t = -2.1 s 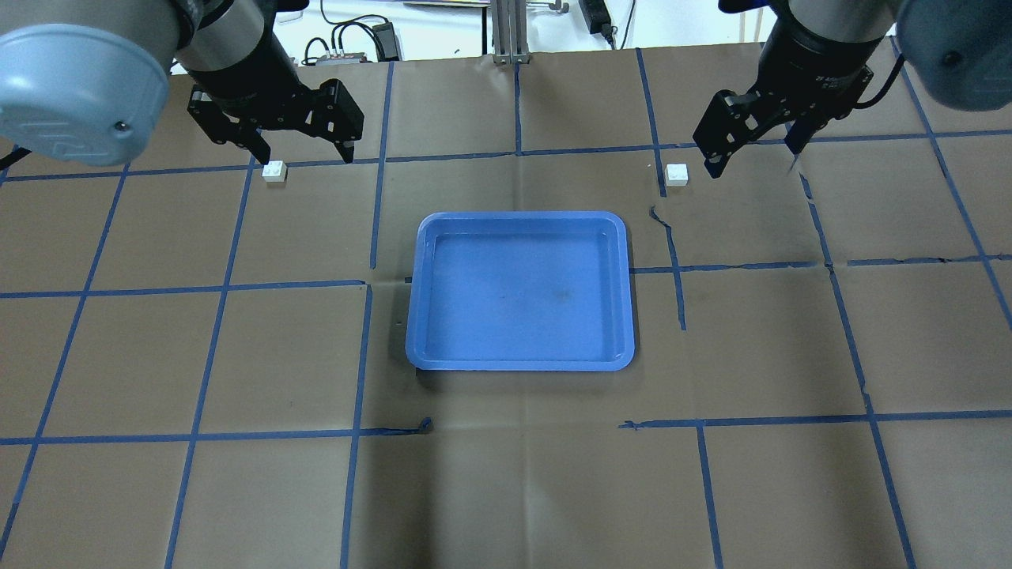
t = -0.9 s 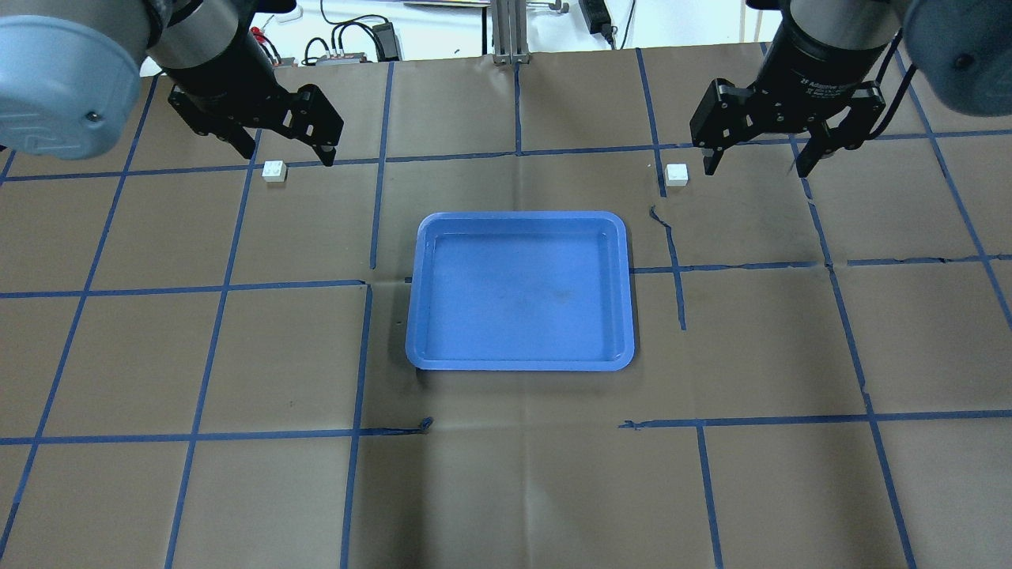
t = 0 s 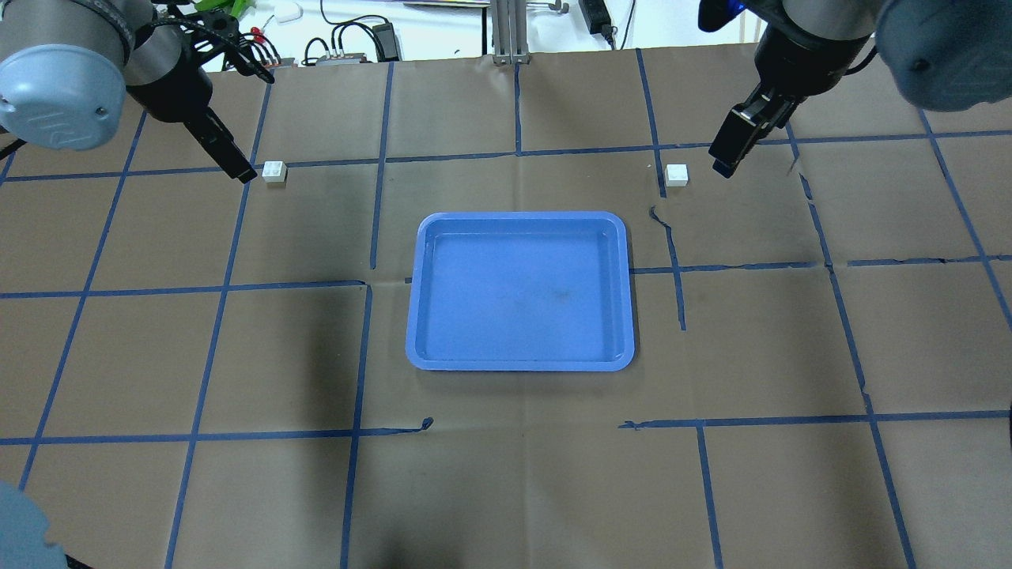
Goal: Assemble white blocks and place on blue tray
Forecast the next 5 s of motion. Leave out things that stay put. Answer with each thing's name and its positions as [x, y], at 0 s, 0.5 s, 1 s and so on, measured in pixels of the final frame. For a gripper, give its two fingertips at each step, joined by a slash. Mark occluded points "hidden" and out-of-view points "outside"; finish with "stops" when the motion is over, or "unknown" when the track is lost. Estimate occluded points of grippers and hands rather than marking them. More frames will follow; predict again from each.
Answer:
white block: [274, 172] [274, 172] [274, 172] [274, 172] [274, 172] [274, 171] [274, 166] [317, 153] [372, 181] [427, 223] [482, 258]
robot's left gripper: [218, 132]/[249, 175] [234, 115]/[252, 161] [257, 124]/[257, 171] [264, 132]/[254, 176] [270, 140]/[258, 182] [275, 151]/[266, 185] [271, 156]/[266, 172] [309, 144]/[305, 161] [388, 178]/[384, 196] [428, 225]/[427, 245] [480, 255]/[481, 275]
robot's right gripper: [723, 170]/[772, 125] [789, 169]/[792, 109] [799, 151]/[778, 94] [754, 153]/[733, 104] [722, 169]/[708, 123] [703, 181]/[694, 137] [695, 187]/[688, 145] [690, 194]/[684, 153] [689, 195]/[684, 154] [687, 190]/[683, 157] [685, 187]/[682, 163]

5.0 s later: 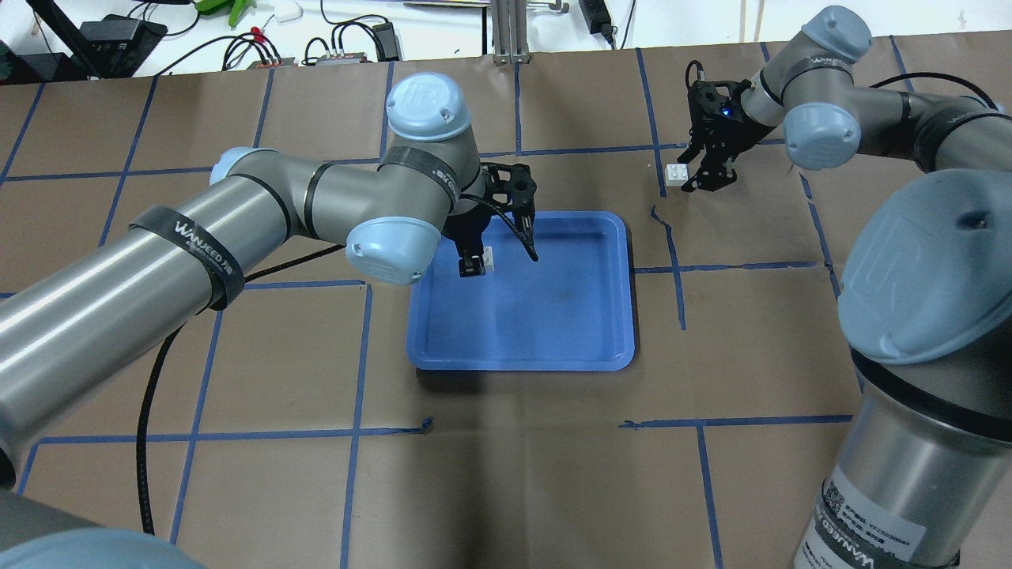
white block: [482, 258] [513, 287] [521, 289] [520, 289] [511, 303] stops
white block: [677, 175] [677, 175] [678, 168] [688, 138] [691, 138] [666, 160] [650, 181] [643, 195] [591, 233] [563, 263] [550, 278]
robot's left gripper: [480, 255]/[481, 275] [507, 281]/[509, 300] [514, 281]/[517, 300] [513, 281]/[516, 300] [503, 299]/[506, 318] [503, 296]/[507, 317] [496, 271]/[504, 318] [451, 235]/[465, 289] [388, 209]/[413, 267] [319, 172]/[354, 233] [271, 156]/[320, 212]
robot's right gripper: [685, 187]/[682, 163] [684, 183]/[682, 165] [686, 177]/[684, 160] [696, 148]/[694, 130] [700, 148]/[698, 129] [670, 176]/[668, 156] [657, 193]/[654, 174] [645, 215]/[642, 195] [598, 244]/[598, 223] [571, 274]/[570, 253] [555, 292]/[553, 272]

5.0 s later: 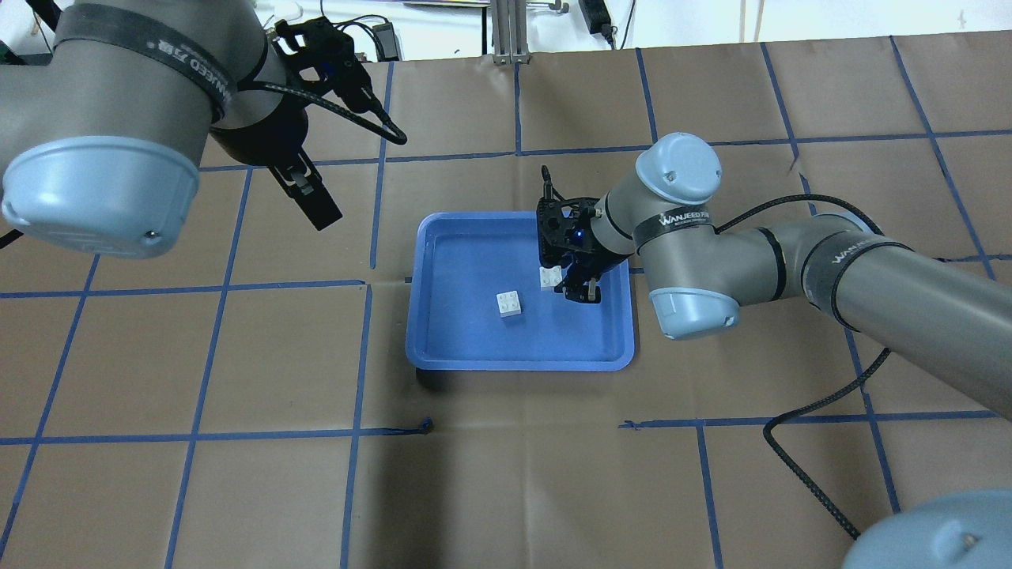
white block: [550, 278] [541, 286] [535, 291] [532, 293] [530, 295] [528, 297] stops
robot's left gripper: [271, 156]/[320, 212] [250, 166]/[322, 197] [257, 187]/[335, 200] [241, 199]/[320, 204] [238, 199]/[318, 204] [237, 198]/[316, 204] [234, 199]/[314, 204] [233, 201]/[313, 207] [229, 206]/[309, 211] [218, 205]/[299, 207] [218, 204]/[298, 206]
robot's right gripper: [555, 292]/[553, 272] [549, 297]/[548, 277] [541, 302]/[541, 283] [540, 304]/[541, 284] [539, 306]/[539, 286] [534, 310]/[535, 290] [534, 310]/[534, 291] [533, 312]/[534, 292] [532, 313]/[532, 292] [532, 322]/[534, 282] [532, 322]/[535, 270]

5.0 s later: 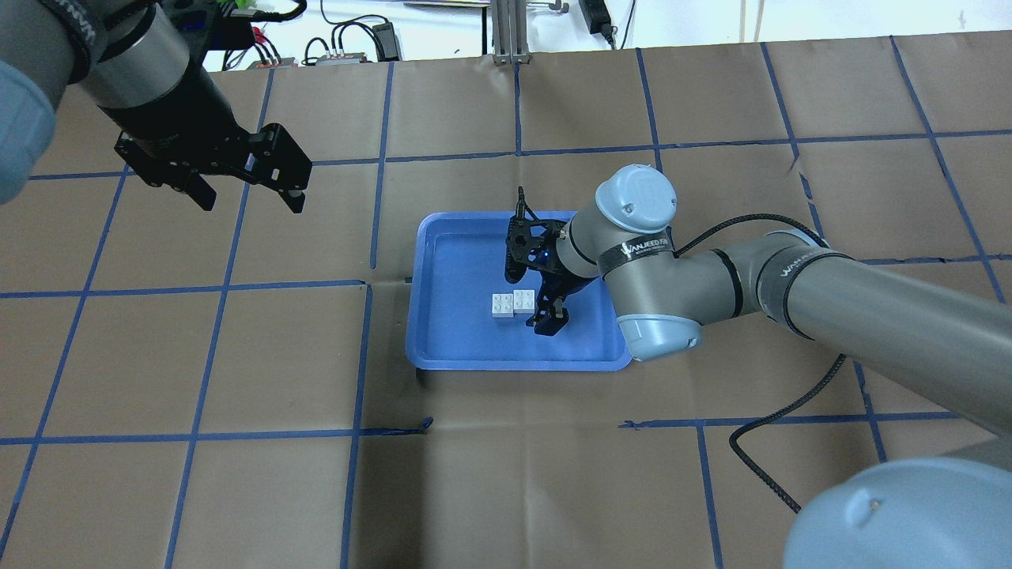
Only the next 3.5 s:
robot's left gripper: [218, 204]/[298, 206] [218, 204]/[299, 206] [217, 202]/[297, 205] [206, 196]/[287, 197] [201, 181]/[283, 183] [197, 176]/[279, 177] [206, 183]/[283, 182] [184, 186]/[260, 181]
robot's right gripper: [532, 322]/[535, 270] [533, 309]/[536, 257] [543, 282]/[549, 229] [597, 233]/[613, 183] [657, 191]/[707, 158] [684, 170]/[756, 162] [700, 148]/[780, 147] [706, 147]/[789, 146]

